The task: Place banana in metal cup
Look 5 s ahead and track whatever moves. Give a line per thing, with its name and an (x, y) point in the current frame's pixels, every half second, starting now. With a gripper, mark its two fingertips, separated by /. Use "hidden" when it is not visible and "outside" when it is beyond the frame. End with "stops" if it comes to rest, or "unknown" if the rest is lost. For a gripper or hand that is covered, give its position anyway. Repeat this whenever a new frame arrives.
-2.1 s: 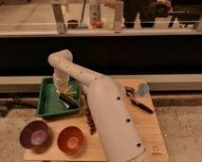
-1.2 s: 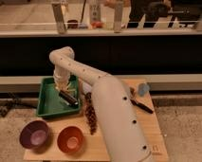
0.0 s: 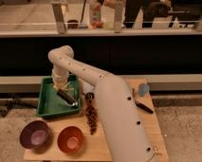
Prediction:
yellow banana: (63, 87) (62, 86) (62, 86) (59, 91) (57, 95) (57, 95) (57, 95) (57, 95) (57, 95) stops
black and grey eraser: (66, 97) (65, 96) (64, 96) (61, 101) (58, 104) stops
robot's right gripper: (63, 86)/(57, 88) (63, 85)/(56, 88) (64, 83)/(54, 87) (65, 83)/(55, 86) (64, 83)/(54, 86) (62, 87)/(53, 91) (61, 91)/(52, 94) (61, 92)/(52, 97) (58, 94)/(56, 95) (58, 94)/(57, 94) (58, 92)/(57, 92)

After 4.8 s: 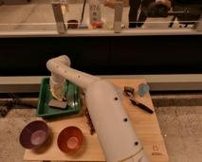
yellow banana: (57, 94) (57, 93) (58, 92) (58, 90) (58, 88) (58, 87) (58, 87) (59, 87) (61, 88) (64, 90) (69, 90)
robot's right gripper: (58, 92)/(57, 93) (58, 90)/(57, 90) (59, 88)/(57, 88) (59, 85)/(57, 86) (58, 83)/(57, 83) (59, 81)/(57, 82) (58, 81)/(57, 82) (58, 82)/(57, 82) (61, 83)/(59, 83) (65, 84)/(64, 84) (71, 84)/(69, 84)

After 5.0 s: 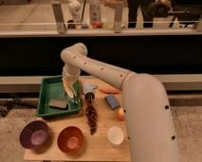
yellow banana: (69, 90) (75, 90) (82, 92) (88, 94) (89, 96) (90, 97) (91, 98) stops
robot's right gripper: (71, 84)/(69, 84) (76, 84)/(75, 85) (83, 86)/(82, 86) (89, 88)/(88, 88) (90, 90)/(89, 90) (92, 92)/(90, 92) (95, 93)/(88, 94) (99, 92)/(82, 95) (99, 91)/(81, 94) stops

